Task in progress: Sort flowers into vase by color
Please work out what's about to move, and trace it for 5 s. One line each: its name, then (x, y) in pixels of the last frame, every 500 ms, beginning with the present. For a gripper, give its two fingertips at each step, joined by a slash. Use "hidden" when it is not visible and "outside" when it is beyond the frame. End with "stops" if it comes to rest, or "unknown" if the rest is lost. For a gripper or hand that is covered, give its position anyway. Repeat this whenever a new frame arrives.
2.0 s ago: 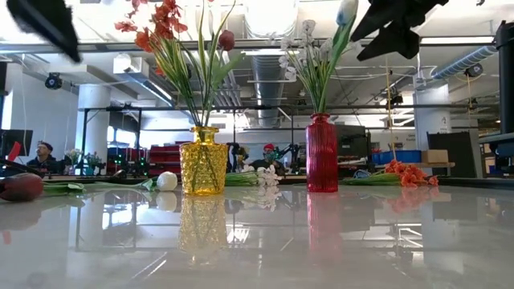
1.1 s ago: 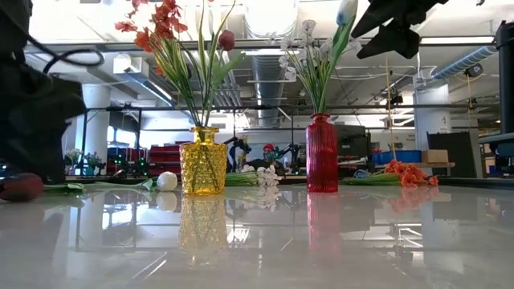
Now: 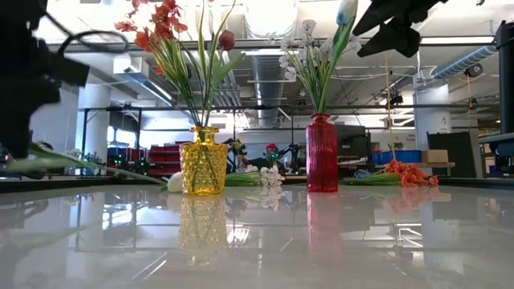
dark red tulip with long stem: (53, 164) (56, 122) hidden hidden hidden (338, 23) (261, 28) (222, 23) (213, 28) (209, 47) (207, 57)
robot's left gripper: (18, 157)/(18, 157) outside outside outside outside outside outside outside outside outside outside
robot's right gripper: (355, 34)/(359, 53) (366, 22)/(364, 43) outside outside outside/(243, 0) outside outside outside outside (219, 5)/(219, 5) (213, 25)/(214, 26)

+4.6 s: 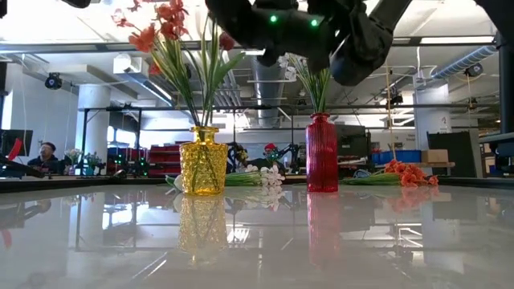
dark red tulip with long stem: (208, 51) (206, 58) (204, 61) (202, 61) (206, 64) (202, 66) stops
robot's left gripper: outside outside outside outside outside outside outside outside outside outside (114, 25)/(105, 24)
robot's right gripper: (217, 13)/(217, 13) (212, 28)/(212, 28) (206, 31)/(207, 32) (202, 33)/(208, 38) (203, 45)/(217, 55) (229, 31)/(241, 47) (387, 51)/(387, 71) (428, 74)/(436, 76) (408, 80)/(427, 79) (393, 89)/(412, 90) (373, 122)/(390, 125)

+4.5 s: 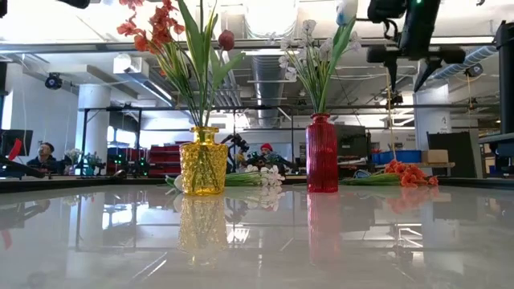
orange-red flower bunch: (393, 176) (393, 176) (393, 176) (393, 176) (393, 176) (393, 176) (390, 176) (387, 176) (384, 176) (373, 174) (367, 145)
robot's left gripper: outside (114, 25)/(105, 24) (109, 30)/(100, 27) (109, 32)/(100, 27) (109, 34)/(100, 28) (108, 37)/(99, 33) stops
robot's right gripper: (393, 89)/(412, 90) (373, 122)/(390, 125) (361, 154)/(377, 156) (358, 161)/(373, 164) (361, 162)/(373, 166) (366, 179)/(378, 182) (362, 181)/(377, 183) (361, 180)/(378, 180) (357, 180)/(372, 182) (367, 181)/(368, 181) (366, 141)/(366, 142)

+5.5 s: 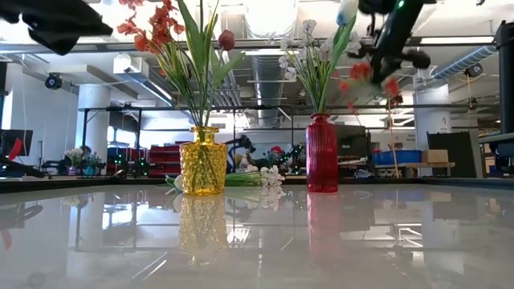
orange-red flower bunch: (369, 85) (382, 45) (389, 21) hidden (366, 12) (313, 8) (250, 10) (226, 17) (201, 21) (163, 22) (167, 34)
robot's left gripper: (109, 29)/(101, 20) outside outside outside outside outside outside outside outside outside outside
robot's right gripper: (371, 86)/(372, 86) (375, 43)/(375, 43) (372, 0)/(373, 1) outside outside outside outside outside outside outside outside

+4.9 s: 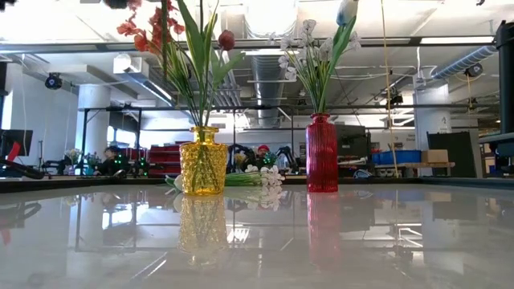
dark red tulip with long stem: (201, 66) (201, 66) (201, 66) (208, 66) (211, 65) (212, 64) stops
orange-red flower bunch: (165, 34) (174, 36) (182, 39) (189, 47) (192, 50) (194, 53) (197, 61) (197, 65) (193, 67) (190, 69) (190, 69)
robot's left gripper: outside outside outside (198, 17)/(198, 16) (199, 17)/(199, 17) (201, 30)/(201, 30) (203, 43)/(205, 41) (194, 68)/(207, 57) (176, 71)/(192, 59) (146, 42)/(154, 20) (112, 28)/(120, 2)

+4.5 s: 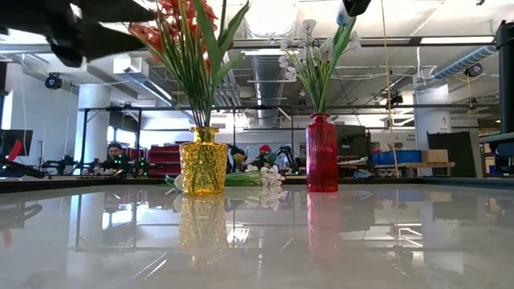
robot's left gripper: (146, 42)/(154, 20) (112, 28)/(120, 2) outside outside outside (177, 62)/(181, 54) (187, 117)/(190, 112) (204, 145)/(205, 144) (206, 166)/(206, 165) (204, 177)/(205, 181) (202, 177)/(204, 182)
robot's right gripper: outside outside outside outside outside outside/(278, 16) outside/(278, 16) outside/(277, 11) outside stops

